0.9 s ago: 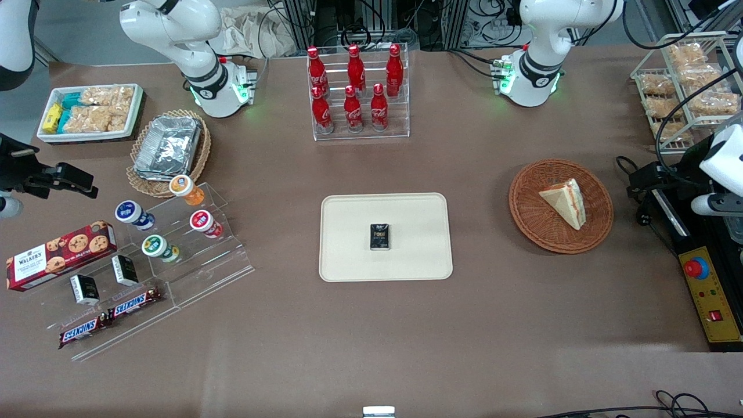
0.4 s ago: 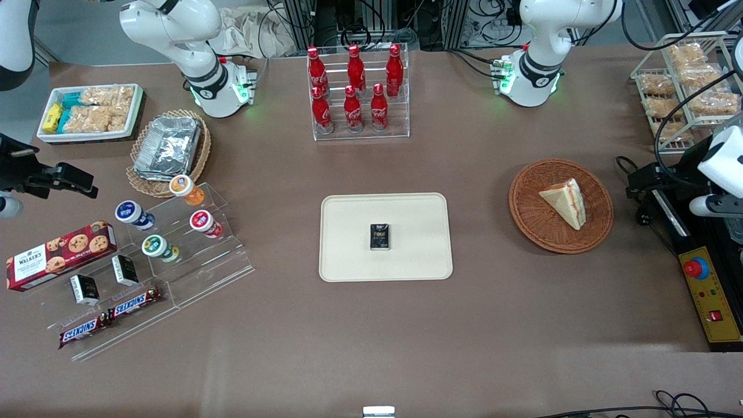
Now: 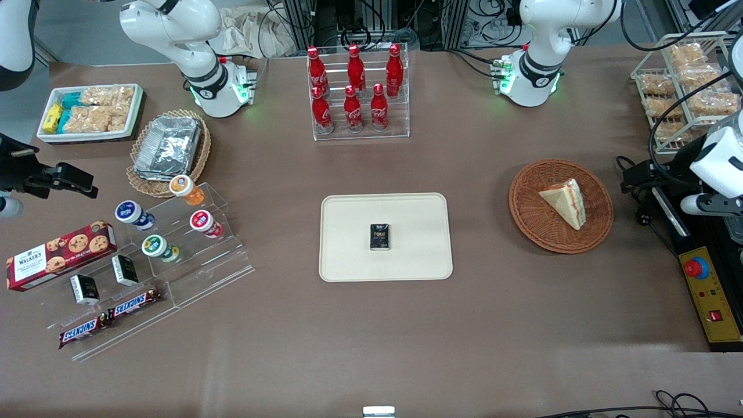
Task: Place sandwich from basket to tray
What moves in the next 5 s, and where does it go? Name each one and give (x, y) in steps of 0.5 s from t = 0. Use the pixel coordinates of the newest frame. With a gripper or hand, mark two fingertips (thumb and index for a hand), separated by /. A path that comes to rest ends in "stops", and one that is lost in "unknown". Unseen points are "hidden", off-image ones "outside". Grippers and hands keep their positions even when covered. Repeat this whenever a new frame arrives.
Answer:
wrapped triangular sandwich: (565, 202) (565, 202) (565, 202) (565, 202) (565, 202) (565, 202) (565, 202) (567, 203) (580, 200) (566, 201) (520, 211)
right gripper: (623, 174)/(622, 189) (619, 170)/(619, 185) (593, 160)/(597, 173) (575, 169)/(580, 179) (563, 181)/(570, 189) (555, 189)/(563, 196) (553, 194)/(563, 201) (555, 196)/(566, 204) (569, 189)/(578, 199) (555, 191)/(566, 200) (511, 206)/(523, 211)

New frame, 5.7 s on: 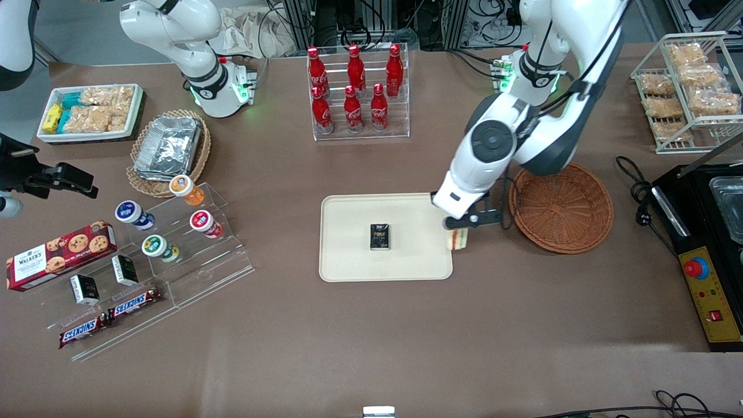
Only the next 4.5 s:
wrapped triangular sandwich: (459, 225) (440, 233) stops
right gripper: (450, 226)/(467, 226) (432, 236)/(448, 236) (427, 237)/(445, 237) (425, 236)/(445, 236) (443, 228)/(465, 229) (497, 213)/(514, 216) (562, 197)/(571, 205) (627, 180)/(629, 194) (655, 170)/(654, 186) (662, 165)/(661, 180)
human hand: outside outside outside (9, 120)/(3, 128) outside (99, 16)/(100, 26) outside outside outside (367, 7)/(361, 15)

